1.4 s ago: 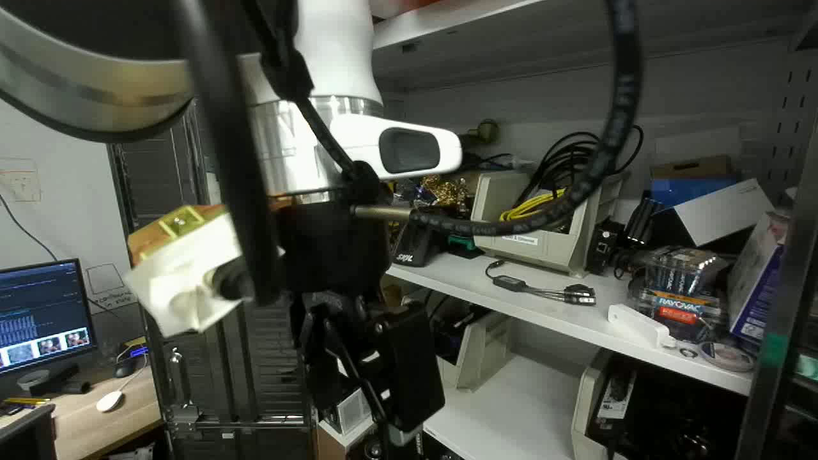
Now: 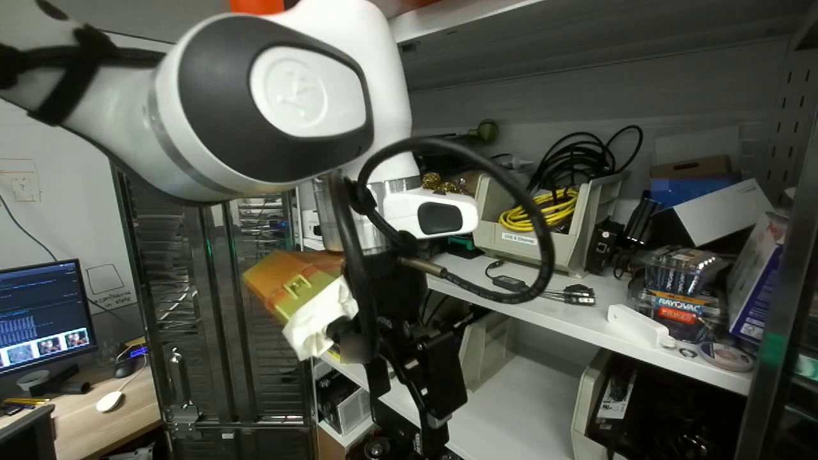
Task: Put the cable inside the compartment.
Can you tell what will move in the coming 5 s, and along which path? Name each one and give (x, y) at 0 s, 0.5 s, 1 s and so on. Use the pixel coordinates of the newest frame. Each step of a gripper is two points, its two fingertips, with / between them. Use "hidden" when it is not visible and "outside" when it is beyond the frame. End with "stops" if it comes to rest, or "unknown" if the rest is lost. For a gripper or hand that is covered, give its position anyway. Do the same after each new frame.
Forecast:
black multi-plug adapter cable: (541, 287) (541, 287) (541, 287) (541, 287) (541, 287) (541, 287) (541, 287) (539, 287) (534, 284) (522, 282) (510, 282)
gripper: (435, 442)/(381, 395) (473, 353)/(435, 319) (506, 318)/(477, 282) (525, 305)/(504, 271) (531, 291)/(514, 259) (525, 297)/(512, 268) (521, 302)/(509, 275) (520, 304)/(509, 279) (517, 295)/(510, 281) (520, 295)/(514, 286) (512, 292)/(505, 283)

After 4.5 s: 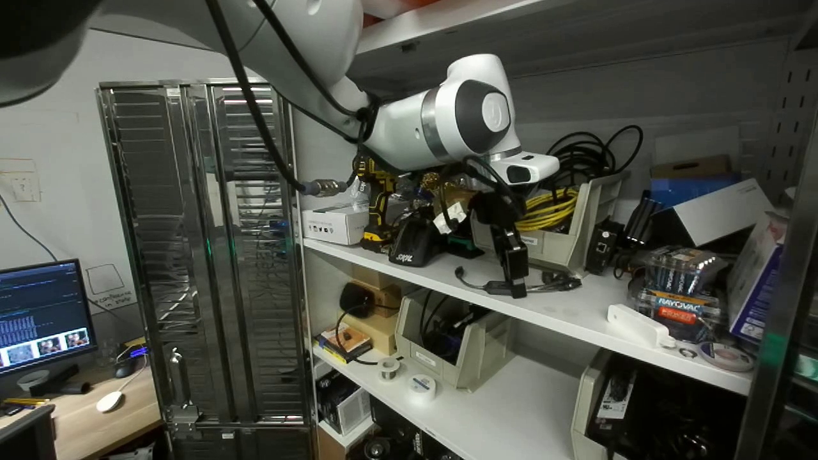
black multi-plug adapter cable: (521, 282) (510, 282) (521, 231) (529, 176) (534, 183) (539, 195) (544, 203) (549, 194) (551, 190) stops
gripper: (520, 296)/(514, 287) (512, 290)/(504, 281) (520, 238)/(509, 228) (523, 181)/(512, 170) (555, 157)/(543, 146) (556, 161)/(543, 153) (542, 215)/(529, 210) (554, 194)/(523, 184) (532, 175)/(495, 159) (462, 256)/(431, 233) (396, 326)/(373, 298)

